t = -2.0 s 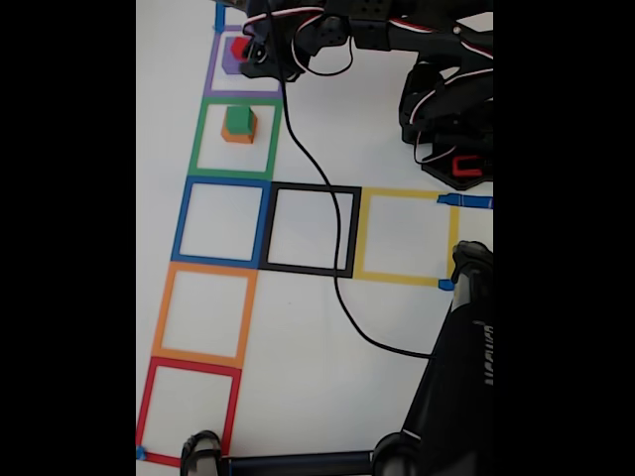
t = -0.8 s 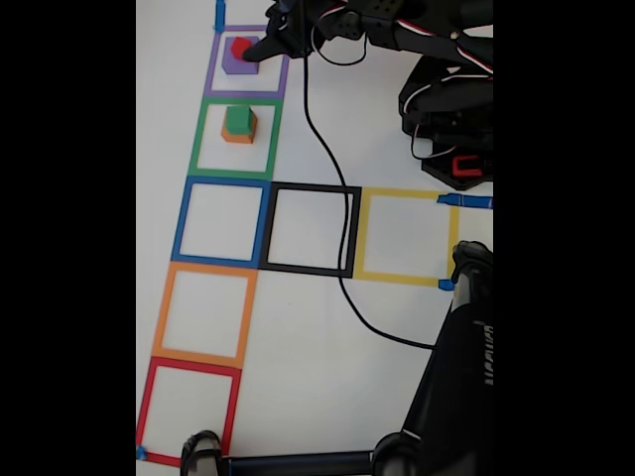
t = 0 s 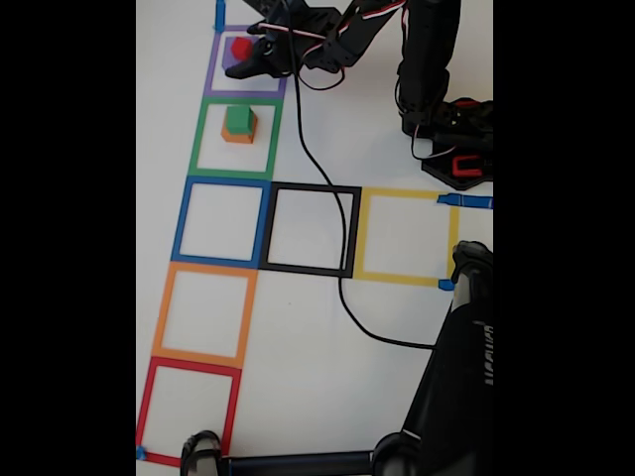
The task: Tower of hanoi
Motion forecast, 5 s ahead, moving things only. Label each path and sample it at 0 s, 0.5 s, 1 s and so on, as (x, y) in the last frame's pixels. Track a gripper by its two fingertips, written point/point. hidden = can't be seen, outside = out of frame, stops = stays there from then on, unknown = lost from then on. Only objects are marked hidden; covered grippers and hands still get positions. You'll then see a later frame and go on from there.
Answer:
small red cube: (241, 49) (241, 49) (240, 48) (238, 51) (233, 41) (244, 20) (260, 21) (240, 77) (233, 101) (231, 109) (233, 111)
black robot gripper: (226, 73)/(247, 30) (226, 75)/(246, 34) (230, 60)/(244, 35) (230, 59)/(240, 39) (226, 50)/(234, 31) (237, 30)/(243, 11) (253, 31)/(259, 12) (232, 88)/(238, 65) (225, 111)/(230, 89) (221, 117)/(226, 94) (217, 113)/(222, 87)

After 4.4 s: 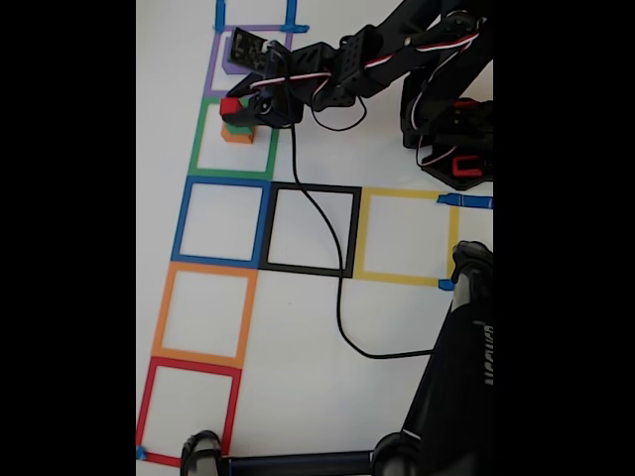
black robot gripper: (222, 118)/(227, 95) (218, 113)/(223, 88) (213, 109)/(219, 81) (210, 106)/(216, 77) outside outside (234, 28)/(260, 0) (233, 38)/(259, 5) (230, 56)/(257, 14) (228, 73)/(254, 22) (233, 82)/(259, 30)

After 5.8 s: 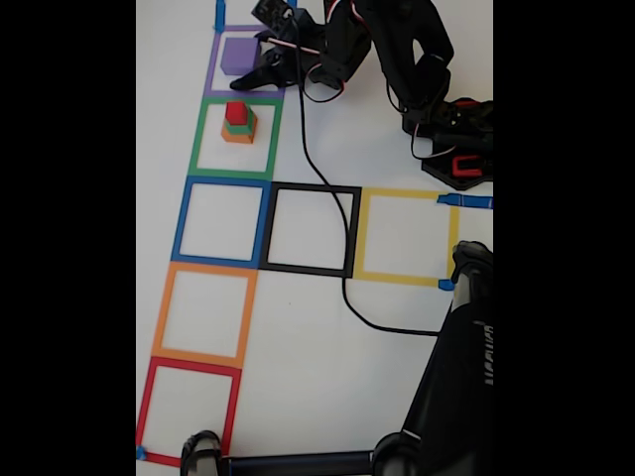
large purple cube: (240, 57) (237, 59) (230, 54) (215, 36) (208, 13) (219, 14) (228, 72) (209, 156) (212, 188) (218, 207) (225, 212)
black robot gripper: (231, 86)/(255, 36) (230, 76)/(251, 39) (224, 72)/(244, 34) (210, 54)/(230, 15) (210, 24)/(230, 3) (227, 27)/(245, 2) (237, 95)/(245, 41) (219, 177)/(214, 128) (222, 207)/(216, 162) (229, 225)/(220, 181) (235, 229)/(226, 186)

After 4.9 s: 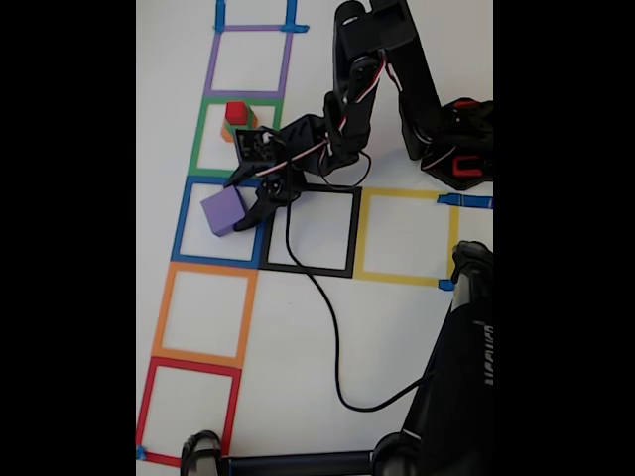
black robot gripper: (234, 228)/(225, 185) (237, 231)/(227, 188) (236, 193)/(228, 161) (234, 154)/(230, 133) (266, 80)/(267, 70) (299, 21)/(307, 7) (260, 64)/(270, 29) (229, 112)/(238, 63) (222, 132)/(230, 80) (227, 141)/(234, 91) (227, 142)/(233, 98)

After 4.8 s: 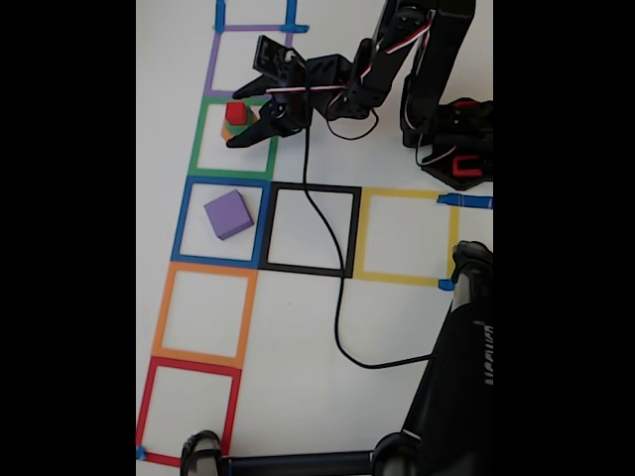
small red cube: (236, 113) (236, 114) (235, 116) (232, 116) (231, 100) (253, 66) (264, 80) (237, 163) (222, 195) (226, 201) (221, 207)
black robot gripper: (227, 145)/(233, 96) (228, 137)/(233, 100) (229, 130)/(233, 103) (226, 127)/(230, 103) (226, 113)/(230, 87) (251, 82)/(253, 51) (263, 97)/(262, 64) (236, 177)/(233, 151) (222, 207)/(218, 183) (226, 214)/(221, 190) (221, 221)/(214, 194)

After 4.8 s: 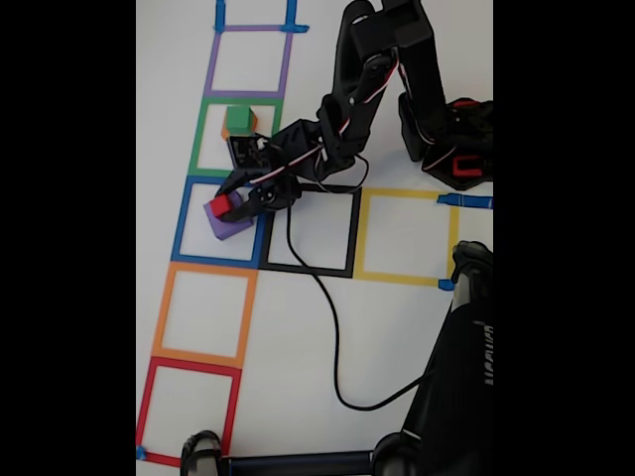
black robot gripper: (221, 218)/(215, 195) (221, 225)/(213, 193) (221, 217)/(212, 182) (223, 155)/(221, 142) (280, 41)/(283, 26) (315, 5)/(322, 0) (258, 63)/(273, 22) (233, 110)/(245, 61) (232, 127)/(242, 77) (231, 138)/(239, 87) (231, 148)/(238, 99)

